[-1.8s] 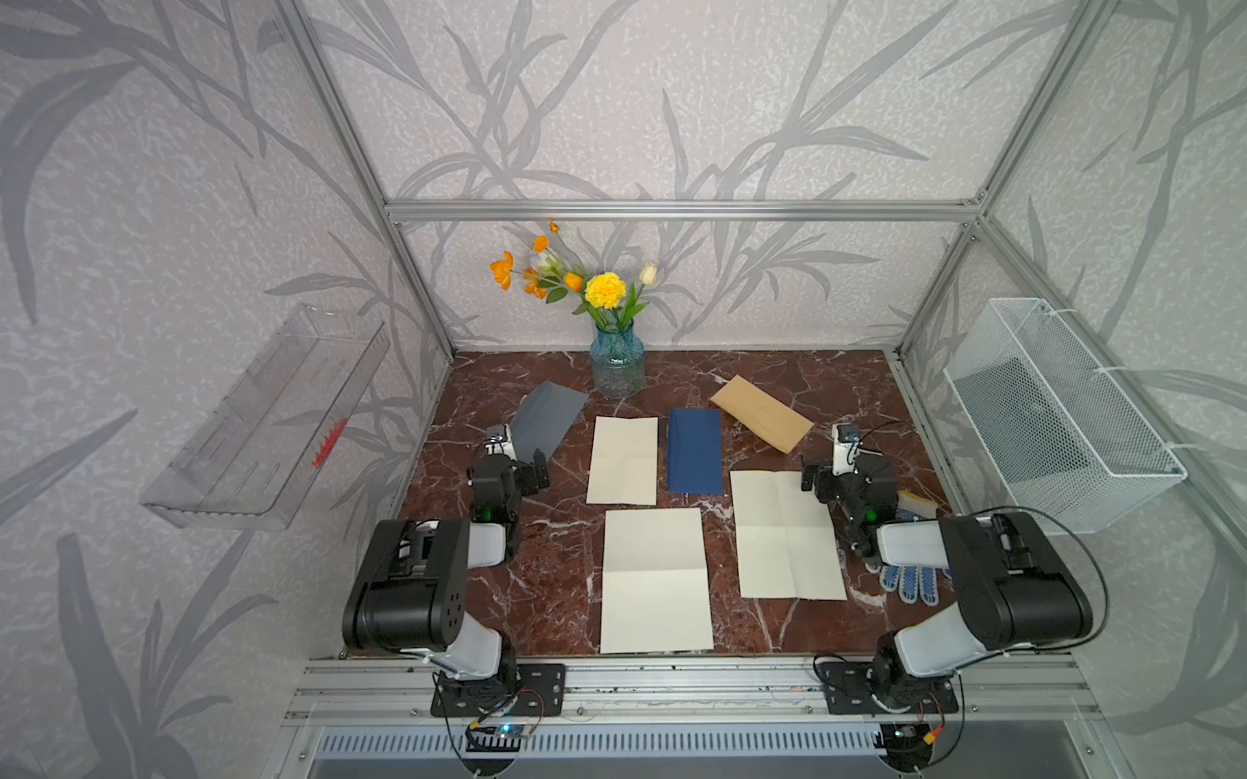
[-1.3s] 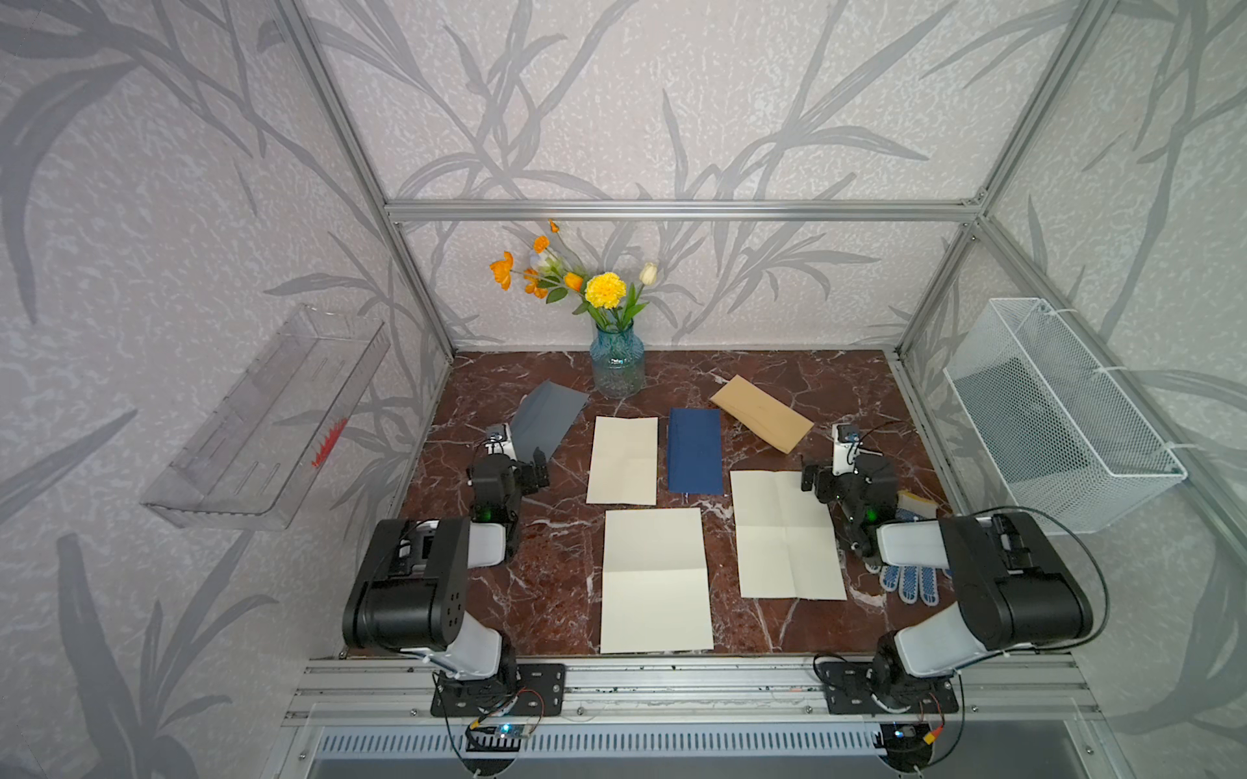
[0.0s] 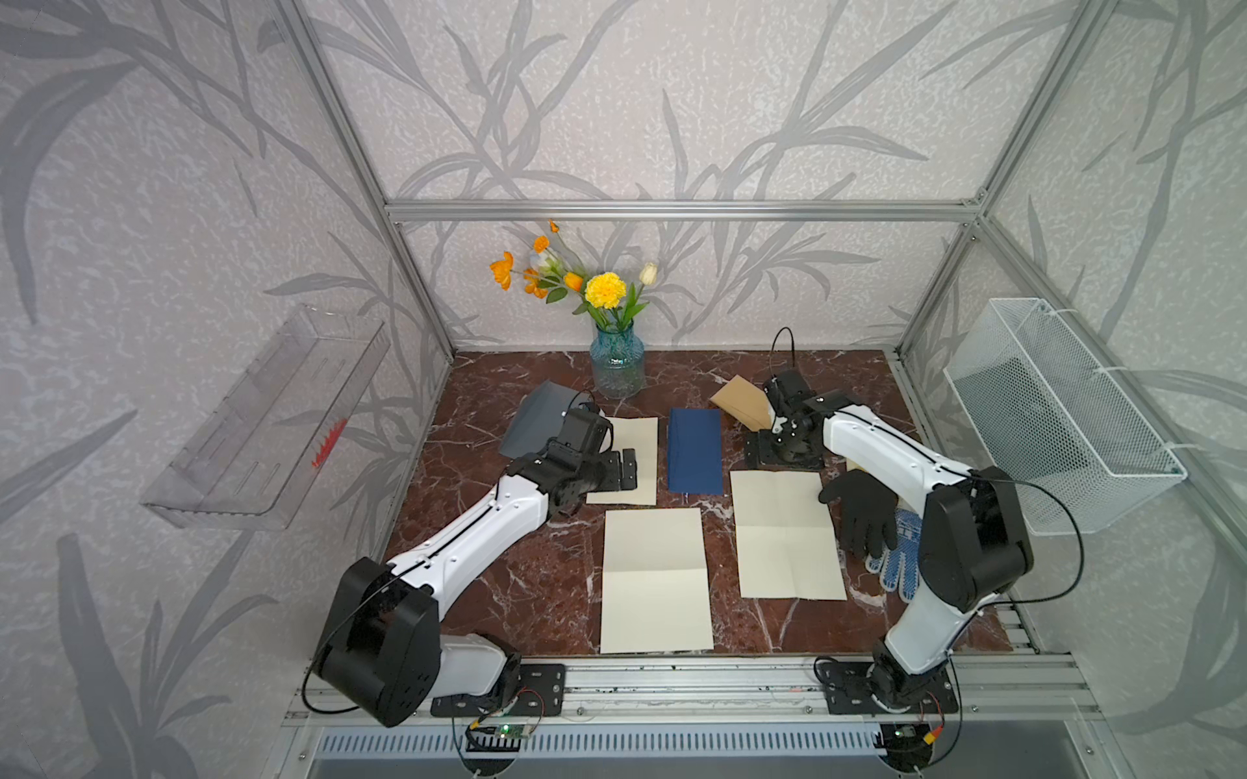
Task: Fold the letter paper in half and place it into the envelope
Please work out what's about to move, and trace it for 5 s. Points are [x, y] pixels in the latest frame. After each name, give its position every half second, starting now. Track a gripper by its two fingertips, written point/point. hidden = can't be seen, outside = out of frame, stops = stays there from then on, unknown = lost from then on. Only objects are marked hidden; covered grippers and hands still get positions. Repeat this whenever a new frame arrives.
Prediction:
cream letter paper: [655, 578] [655, 578] [655, 578] [653, 578] [644, 578] [638, 572] [652, 538] [665, 505] [674, 472] [672, 451] [664, 444]
robot's left gripper: [585, 470]/[633, 465] [594, 495]/[642, 486] [580, 549]/[626, 537] [577, 565]/[624, 554] [583, 559]/[629, 547] [584, 560]/[630, 548] [604, 526]/[651, 511] [607, 500]/[648, 468] [630, 487]/[652, 441] [644, 475]/[648, 425] [647, 456]/[647, 422]
robot's right gripper: [748, 462]/[794, 463] [718, 510]/[762, 516] [694, 557]/[727, 569] [683, 563]/[705, 575] [682, 561]/[690, 567] [676, 558]/[677, 558] [674, 524]/[675, 525] [689, 487]/[690, 487] [695, 458]/[696, 458] [683, 448]/[684, 448] [676, 447]/[677, 447]

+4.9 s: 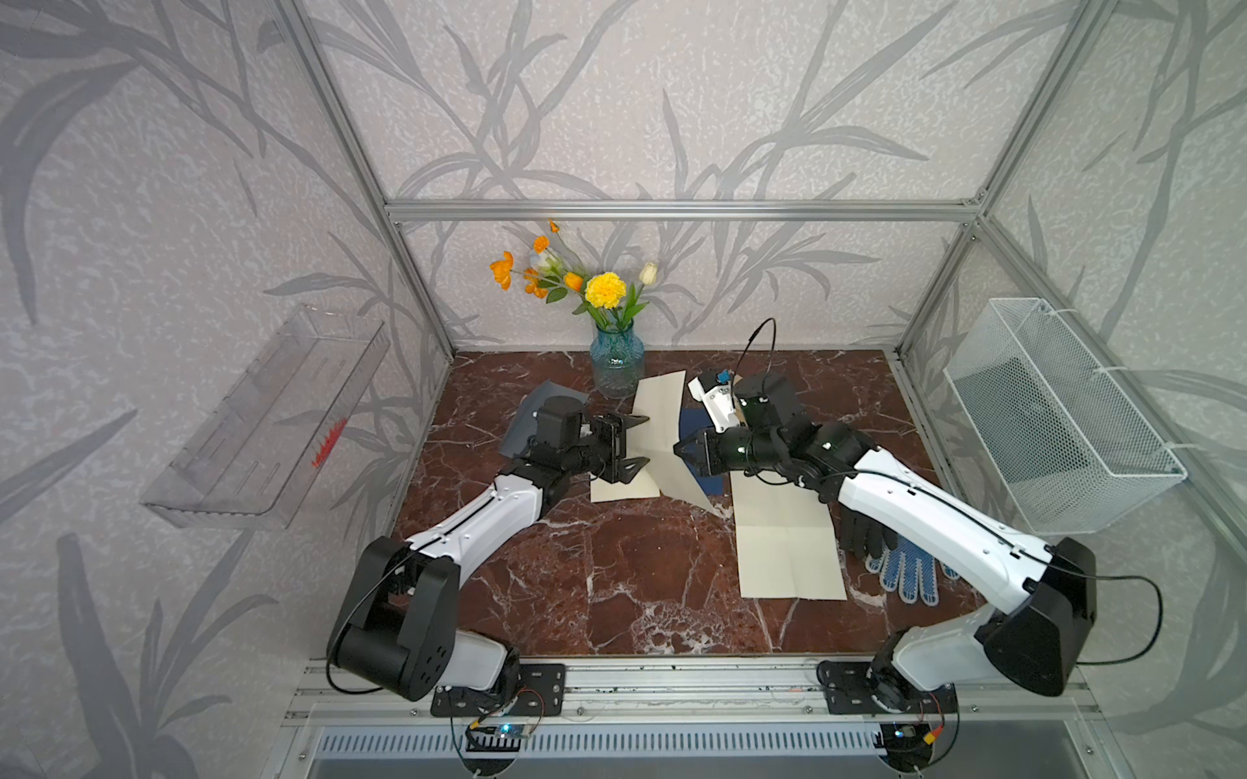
cream letter paper: [664, 444] [664, 443] [663, 441] [661, 443] [660, 453] [669, 467] [678, 481] [662, 495] [648, 506] [649, 499] [653, 487]
robot's left gripper: [647, 458]/[646, 420] [648, 447]/[647, 432] [647, 440]/[647, 439] [647, 468]/[649, 419] [651, 466]/[651, 420] [648, 472]/[648, 429] [646, 488]/[650, 443] [644, 509]/[651, 464] [639, 523]/[650, 480] stops
robot's right gripper: [676, 449]/[676, 448] [671, 440]/[672, 440] [670, 440]/[671, 439] [677, 436]/[678, 436] [657, 445]/[658, 445] [679, 453]/[680, 453] [677, 470]/[698, 469] [680, 487]/[700, 488] [682, 514]/[708, 519] [667, 514]/[689, 520] [683, 532]/[683, 532]

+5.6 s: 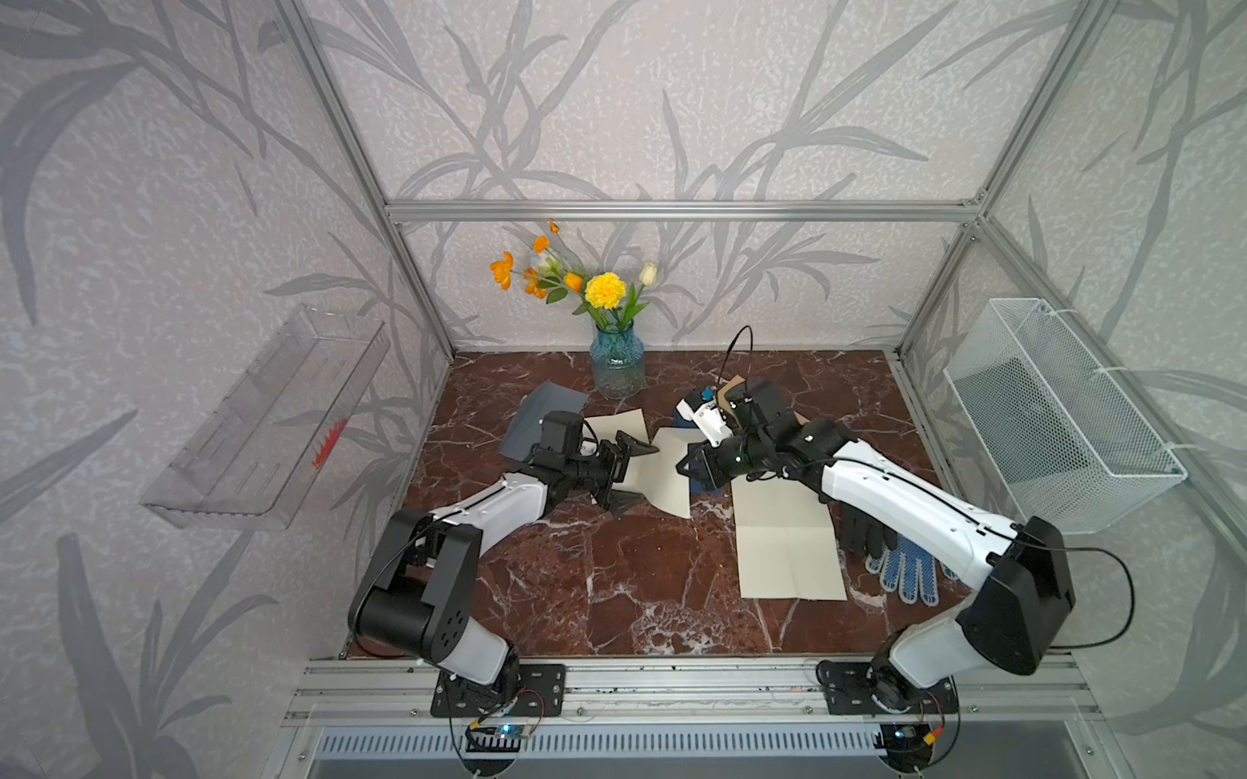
cream letter paper: [659, 473] [665, 482] [669, 486] [674, 482] [676, 521] [671, 556] stops
robot's left gripper: [644, 495]/[656, 451] [646, 484]/[655, 438] [652, 485]/[660, 441] [658, 468]/[661, 448] [660, 465]/[662, 454] [640, 515]/[655, 484] [637, 526]/[652, 495] [644, 515]/[658, 485] [643, 537]/[656, 507] [646, 536]/[660, 507] [637, 536]/[649, 505]
robot's right gripper: [678, 469]/[679, 469] [687, 485]/[688, 484] [676, 495]/[676, 494] [684, 484]/[686, 480] [682, 488]/[691, 476] [687, 507]/[724, 487] [716, 549]/[717, 549] [692, 551]/[693, 551] [679, 546]/[679, 546] [698, 539]/[736, 539] [698, 545]/[734, 550]

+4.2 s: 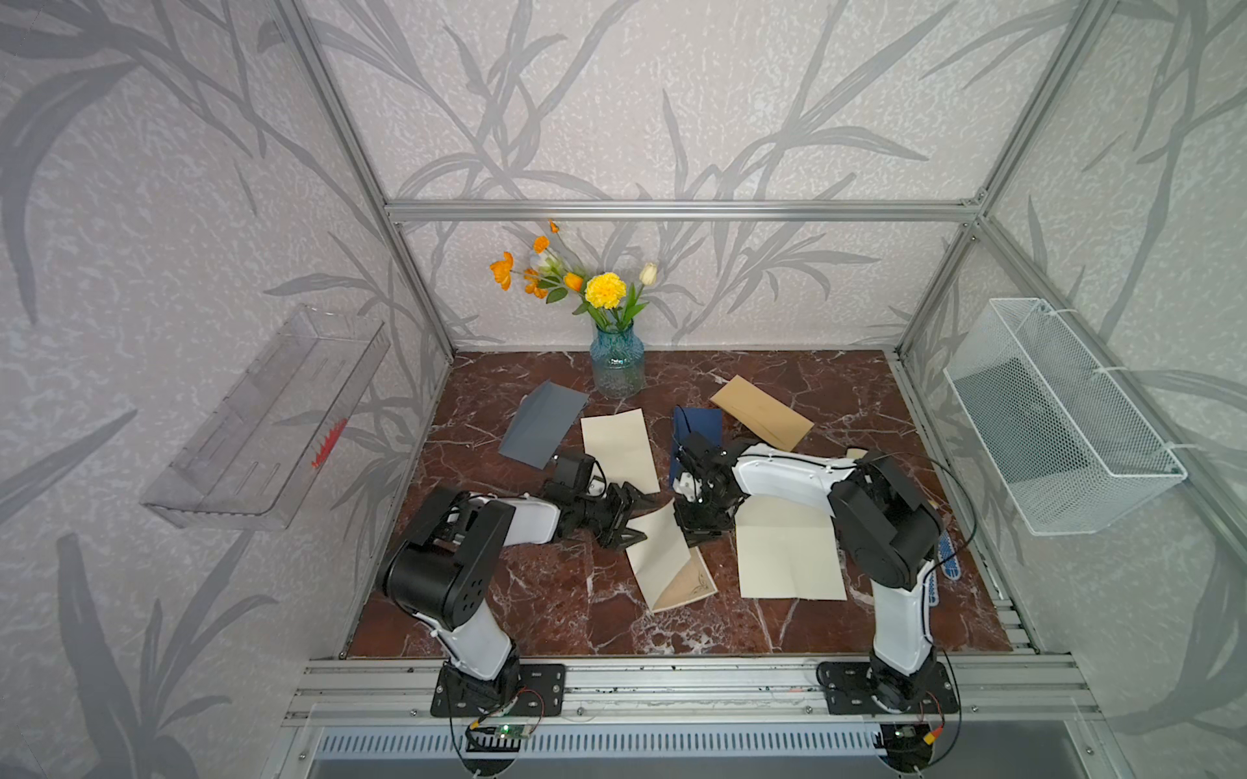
cream letter paper: [668, 557] [667, 558] [661, 553] [657, 546] [655, 548] [647, 554] [641, 557] [644, 555] [645, 545] [645, 524] [645, 522]
robot's left gripper: [645, 536]/[659, 506] [645, 536]/[659, 507] [632, 531]/[641, 500] [626, 525]/[636, 495] [624, 527]/[627, 495] [614, 539]/[613, 506] [612, 544]/[609, 511] [611, 546]/[608, 513] [608, 552]/[609, 508] [603, 551]/[618, 502] [607, 548]/[620, 512]
robot's right gripper: [679, 545]/[689, 545] [701, 534]/[742, 536] [698, 543]/[710, 545] [686, 560]/[687, 560] [673, 562]/[704, 577] [656, 569]/[683, 590] [640, 580]/[665, 601] [668, 589]/[671, 592] [674, 573]/[675, 574] [666, 550]/[667, 550] [662, 545]/[663, 546]

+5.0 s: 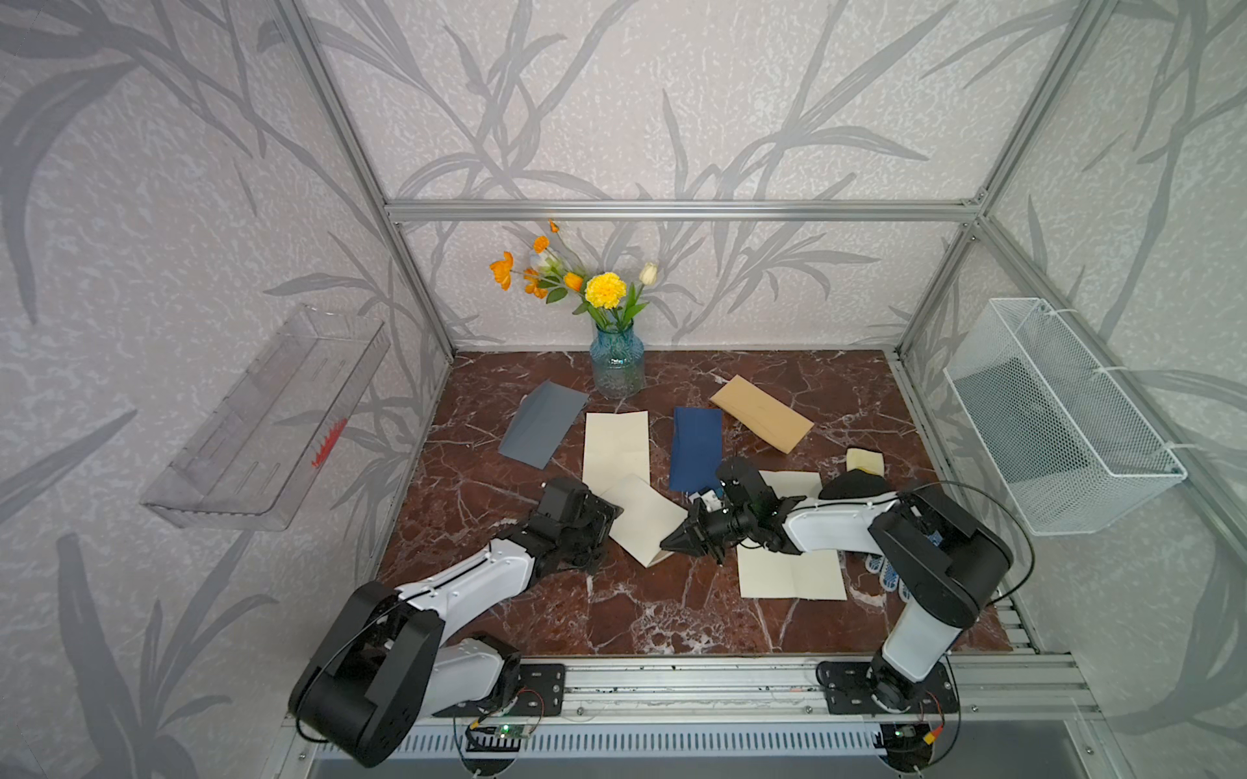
cream letter paper: [645, 522] [643, 520] [640, 509] [626, 484] [625, 477] [630, 477] [635, 477] [622, 455] stops
robot's left gripper: [606, 550]/[620, 511] [610, 527]/[613, 518] [613, 514]/[613, 513] [603, 462]/[603, 461] [590, 443]/[590, 442] [594, 452]/[594, 451] [609, 457]/[609, 456] [593, 442]/[593, 441] [595, 439]/[595, 438] [594, 445]/[594, 443] [603, 464]/[603, 433]
robot's right gripper: [662, 545]/[662, 546] [662, 543]/[662, 544] [667, 532]/[684, 555] [667, 499]/[697, 515] [653, 487]/[678, 514] [671, 454]/[693, 485] [666, 460]/[689, 488] [647, 459]/[662, 499] [643, 457]/[651, 486] [644, 458]/[645, 459] [639, 453]/[640, 454]

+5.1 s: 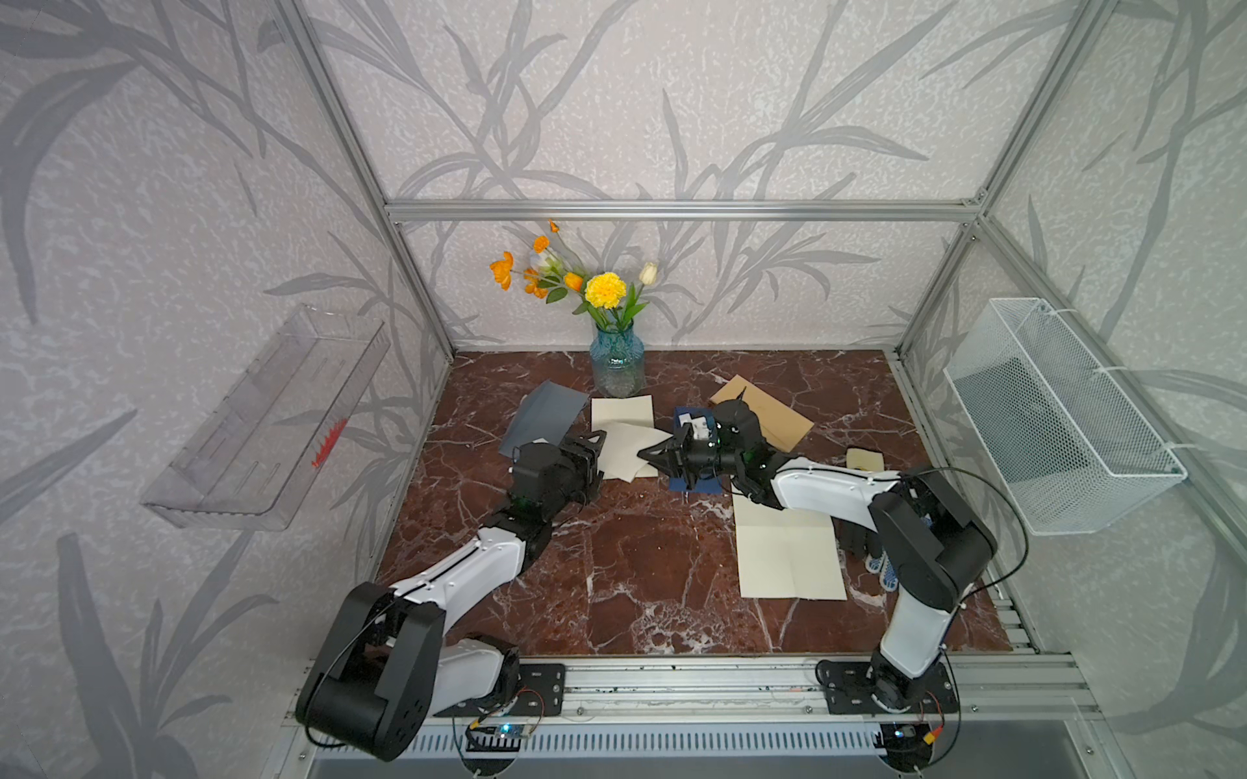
cream letter paper: [622, 446] [614, 443] [611, 437] [610, 430] [611, 424] [620, 432] [623, 436] [605, 440] [594, 455] [584, 463] [583, 465]
robot's left gripper: [604, 463]/[604, 434] [611, 446]/[611, 445] [622, 445]/[622, 442] [625, 446]/[626, 444] [629, 447]/[629, 444] [622, 459]/[625, 429] [613, 451]/[615, 432] [608, 442]/[609, 441] [594, 457]/[595, 456] [583, 464]/[584, 463] [582, 467]/[582, 466]
robot's right gripper: [639, 453]/[639, 454] [638, 456]/[638, 456] [635, 451]/[635, 452] [635, 443]/[636, 443] [632, 438]/[632, 439] [637, 439]/[637, 439] [644, 444]/[644, 445] [660, 407]/[682, 439] [664, 419]/[706, 423] [664, 434]/[684, 429] [675, 446]/[683, 445]

